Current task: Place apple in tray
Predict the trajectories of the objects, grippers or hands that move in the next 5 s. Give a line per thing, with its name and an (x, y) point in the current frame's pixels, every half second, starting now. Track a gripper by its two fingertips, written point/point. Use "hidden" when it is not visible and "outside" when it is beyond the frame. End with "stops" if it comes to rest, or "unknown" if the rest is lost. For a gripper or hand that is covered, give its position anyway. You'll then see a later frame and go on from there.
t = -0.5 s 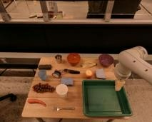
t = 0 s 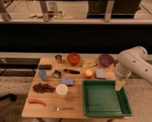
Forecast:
robot's right gripper: (117, 88)/(113, 71) (117, 88)/(113, 71) (113, 87)/(108, 70) (110, 87)/(105, 70) (106, 84)/(102, 68) (102, 83)/(98, 67) (98, 82)/(95, 67) (91, 82)/(87, 67) (89, 79)/(86, 64) (91, 76)/(88, 62) (91, 76)/(89, 62)

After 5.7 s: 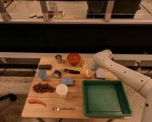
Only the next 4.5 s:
red-yellow apple: (89, 74) (89, 74) (89, 74) (89, 73) (90, 73) (94, 71) (98, 70) (102, 76) (104, 81) (101, 83)
robot's right gripper: (88, 75)/(87, 62) (87, 77)/(86, 64) (89, 79)/(88, 66) (89, 77)/(88, 70) (89, 73)/(89, 72) (94, 70)/(94, 69) (98, 69)/(99, 68) (103, 75)/(103, 73) (105, 84)/(105, 77) (102, 91)/(102, 73)

